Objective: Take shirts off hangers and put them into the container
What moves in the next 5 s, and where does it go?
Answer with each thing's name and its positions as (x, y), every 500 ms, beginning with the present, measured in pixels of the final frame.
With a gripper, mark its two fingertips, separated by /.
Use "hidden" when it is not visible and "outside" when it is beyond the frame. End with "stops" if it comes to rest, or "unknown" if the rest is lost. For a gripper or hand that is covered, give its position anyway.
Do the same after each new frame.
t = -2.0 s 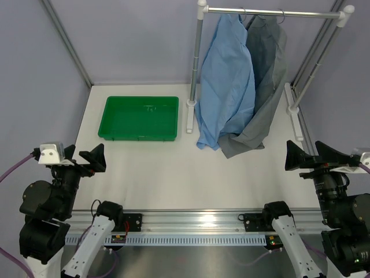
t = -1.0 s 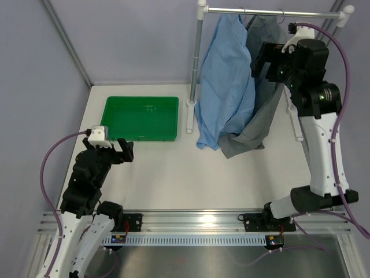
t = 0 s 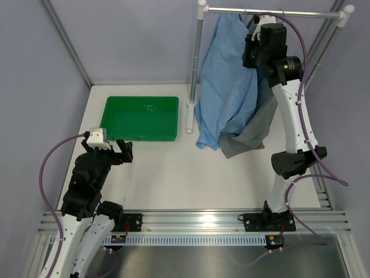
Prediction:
blue shirt: (227, 83) (231, 83) (231, 92) (236, 104) (245, 114) (237, 123) (221, 143) (220, 148) (219, 153) stops
pink hanger: (240, 36) (247, 33) (247, 54) (250, 74) (258, 82) (247, 91) (221, 114) hidden hidden hidden hidden
robot's left gripper: (109, 142)/(131, 142) (110, 142)/(132, 142) (110, 142)/(132, 142) (111, 142)/(133, 142) (115, 133)/(137, 134) (115, 128)/(137, 131) (130, 125)/(149, 129) (179, 118)/(197, 128) (218, 109)/(239, 120) (228, 104)/(247, 112) (228, 107)/(245, 114)
robot's right gripper: (243, 57)/(247, 57) (247, 53)/(249, 53) (252, 73)/(254, 73) (256, 109)/(257, 109) (269, 115)/(271, 115) (267, 128)/(268, 127) (238, 141)/(239, 140) (232, 149)/(233, 149) (234, 148)/(235, 148) stops

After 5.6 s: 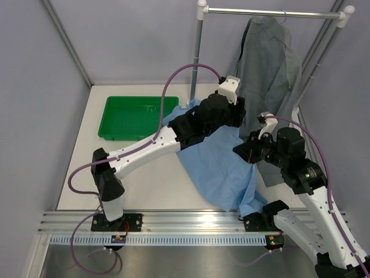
blue shirt: (216, 152) (213, 152) (208, 156) (206, 158) (206, 158) (205, 157) (204, 156) (203, 153) stops
robot's left gripper: (234, 107)/(245, 111) (239, 109)/(240, 109) (228, 116)/(228, 116) (217, 120)/(218, 120) (218, 121)/(219, 122) (217, 119)/(217, 120) (209, 110)/(210, 111) (208, 100)/(208, 100) (201, 91)/(202, 91) (193, 86)/(194, 86) (194, 83)/(194, 83)
robot's right gripper: (234, 149)/(236, 148) (233, 149)/(237, 147) (229, 149)/(242, 141) (216, 145)/(226, 133) (207, 150)/(211, 134) (206, 148)/(207, 143) (214, 145)/(214, 144) (220, 145)/(220, 144) (223, 146)/(224, 146) (224, 151)/(224, 151) (221, 154)/(221, 154)

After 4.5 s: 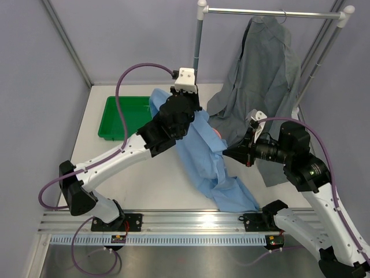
blue shirt: (200, 149) (201, 151) (202, 153) (203, 154) stops
pink hanger: (190, 118) (194, 118) (196, 121) (199, 123) (202, 125) (202, 127) (202, 127) (203, 126) (203, 126) (206, 127) (209, 131)
robot's left gripper: (193, 86)/(194, 86) (194, 83)/(194, 83) (198, 86)/(199, 86) (203, 91)/(204, 91) (212, 98)/(213, 99) (213, 99)/(213, 99) (203, 100)/(229, 107) (194, 107)/(218, 117) (191, 122)/(214, 132) (195, 126)/(201, 128) (190, 119)/(190, 119)
robot's right gripper: (224, 151)/(224, 151) (221, 154)/(221, 154) (219, 162)/(223, 155) (224, 163)/(236, 150) (218, 151)/(230, 140) (222, 141)/(222, 141) (221, 141)/(221, 141) (222, 140)/(222, 140) (223, 140)/(223, 140) (226, 142)/(226, 142) (231, 149)/(231, 149)

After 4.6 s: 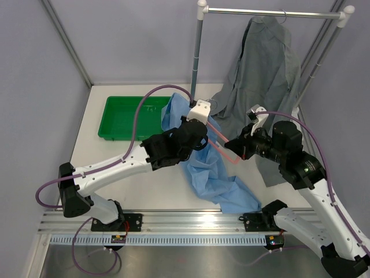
blue shirt: (203, 156) (205, 157) (204, 159) (202, 161) (199, 161) (197, 162) (196, 162) (196, 162) (196, 162) (186, 157) (157, 141)
pink hanger: (206, 127) (210, 133) (221, 134) (228, 122) (231, 91) (234, 59) (234, 42) (234, 36) (233, 42) stops
robot's left gripper: (197, 126)/(197, 126) (188, 116)/(188, 116) (179, 107)/(179, 107) (173, 111)/(173, 111) (171, 124)/(171, 124) (163, 136)/(163, 136) (163, 136)/(164, 136) (163, 136)/(163, 136) (162, 136)/(163, 136) (150, 123)/(150, 123) (122, 76)/(122, 76)
robot's right gripper: (227, 143)/(227, 143) (233, 152)/(233, 152) (241, 159)/(241, 159) (253, 150)/(253, 150) (250, 118)/(250, 118) (240, 76)/(240, 76) (236, 53)/(236, 53) (234, 54)/(234, 54) (229, 65)/(254, 64) (250, 104)/(274, 103) (244, 127)/(266, 124)

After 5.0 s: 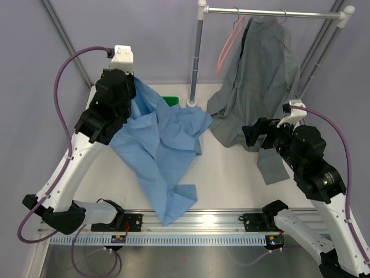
blue shirt: (157, 141) (153, 142) (154, 146) (153, 147) (153, 145) (153, 145) (153, 145) (158, 130) (158, 124) (157, 123) (156, 123)
robot's left gripper: (122, 76)/(122, 76) (127, 90)/(127, 90) (141, 119)/(141, 119) (131, 119)/(149, 116) (115, 127)/(136, 121) (126, 174)/(144, 166) (138, 169)/(139, 169) (134, 124)/(134, 124) (138, 103)/(138, 103) (131, 123)/(135, 121) (118, 116)/(135, 107)
robot's right gripper: (244, 127)/(266, 124) (242, 135)/(263, 132) (240, 138)/(260, 134) (238, 139)/(258, 135) (238, 140)/(258, 136) (237, 141)/(257, 136) stops

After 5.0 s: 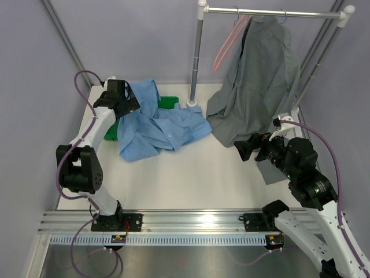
blue shirt: (156, 123) (156, 123) (155, 122) (154, 122) (150, 119) (146, 120) stops
robot's left gripper: (117, 116)/(135, 107) (151, 130)/(171, 127) (159, 140)/(177, 136) (163, 141)/(169, 140) (150, 120)/(150, 120) (133, 110)/(134, 110) (136, 117)/(138, 117) (130, 118)/(148, 119) (125, 96)/(145, 93) (138, 83)/(156, 80) (142, 92)/(149, 91)
robot's right gripper: (236, 142)/(255, 137) (234, 142)/(253, 136) (234, 143)/(253, 137) (234, 143)/(252, 137) (234, 143)/(252, 137) (234, 143)/(252, 137) (233, 143)/(252, 138) (233, 144)/(251, 138) (232, 144)/(250, 138) (230, 145)/(248, 139) (228, 146)/(246, 139)

